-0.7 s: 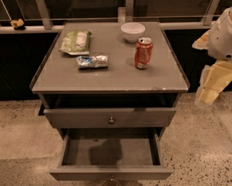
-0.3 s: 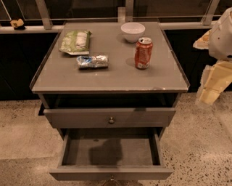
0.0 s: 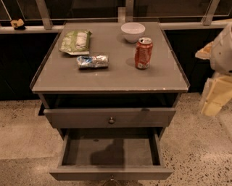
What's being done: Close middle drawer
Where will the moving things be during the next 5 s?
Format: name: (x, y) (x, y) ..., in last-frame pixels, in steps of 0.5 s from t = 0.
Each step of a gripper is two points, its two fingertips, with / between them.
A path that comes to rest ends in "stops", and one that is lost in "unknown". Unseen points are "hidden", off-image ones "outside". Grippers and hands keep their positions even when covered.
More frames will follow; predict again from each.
robot gripper: (196, 55)/(207, 114) (206, 84)/(213, 152) (207, 110)/(211, 175) (204, 128)/(204, 185) (199, 135)/(199, 185) (193, 148)/(193, 185) (187, 161)/(186, 185) (179, 172)/(178, 185) (175, 175)/(172, 185) (172, 178)/(168, 185) (165, 183)/(160, 185)

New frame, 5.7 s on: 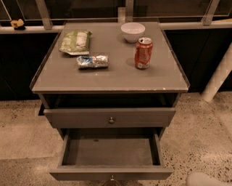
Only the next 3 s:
gray wooden drawer with metal knob: (112, 154) (112, 154) (112, 150) (112, 140) (112, 137) (112, 134) (112, 130)
robot gripper: (155, 185)/(150, 185) (153, 179)/(147, 185) (152, 170)/(146, 185) (155, 161)/(148, 185) (154, 153)/(145, 181) (154, 146)/(142, 171) (153, 139)/(140, 162)

